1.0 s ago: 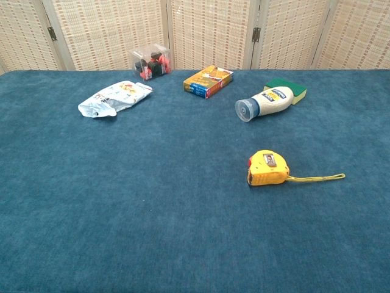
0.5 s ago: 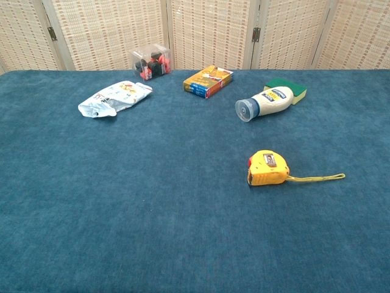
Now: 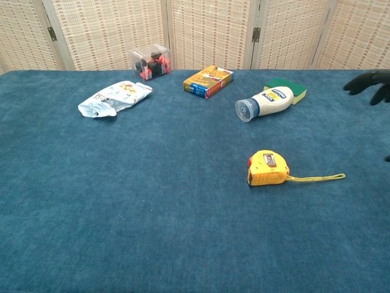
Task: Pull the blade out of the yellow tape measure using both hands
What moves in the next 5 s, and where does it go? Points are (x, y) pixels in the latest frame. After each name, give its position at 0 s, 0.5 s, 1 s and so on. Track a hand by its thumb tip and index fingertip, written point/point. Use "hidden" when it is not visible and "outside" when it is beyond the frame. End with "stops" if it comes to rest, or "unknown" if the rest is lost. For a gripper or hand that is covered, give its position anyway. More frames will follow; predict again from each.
yellow tape measure: (268, 168) (268, 168) (268, 168) (267, 169) (236, 134) (179, 102) (156, 99) (136, 97) (129, 99) (129, 102) (129, 103)
left robot hand: outside outside outside outside outside (17, 87)/(26, 29) (73, 93)/(77, 43) (106, 93)/(105, 45) (114, 95)/(113, 49) (112, 99)/(110, 54) (107, 99)/(104, 54)
right robot hand: (385, 159)/(345, 89) (301, 172)/(270, 125) (274, 181)/(250, 146) (272, 184)/(254, 156) (239, 151)/(227, 121) (181, 118)/(175, 87) (156, 114)/(155, 84) (135, 112)/(138, 82) (127, 113)/(132, 84) (127, 116)/(132, 86) (127, 118)/(132, 87)

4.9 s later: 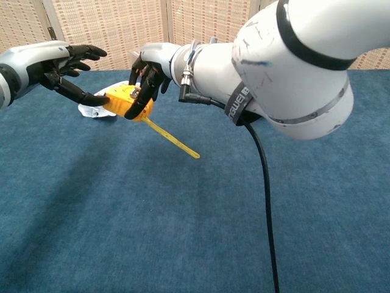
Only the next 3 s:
yellow tape measure: (128, 103) (132, 104) (136, 103) (141, 101) (160, 100) (195, 104) (250, 109)
left robot hand: (108, 100)/(106, 54) (101, 96)/(98, 52) (93, 91)/(101, 71) (87, 83)/(92, 78) (77, 81)/(81, 75) (54, 76)/(59, 70) (29, 71)/(34, 65)
right robot hand: (126, 117)/(132, 87) (131, 119)/(135, 89) (135, 117)/(140, 87) (141, 115)/(144, 86) (160, 114)/(161, 84) (197, 118)/(192, 88) (253, 124)/(244, 93)

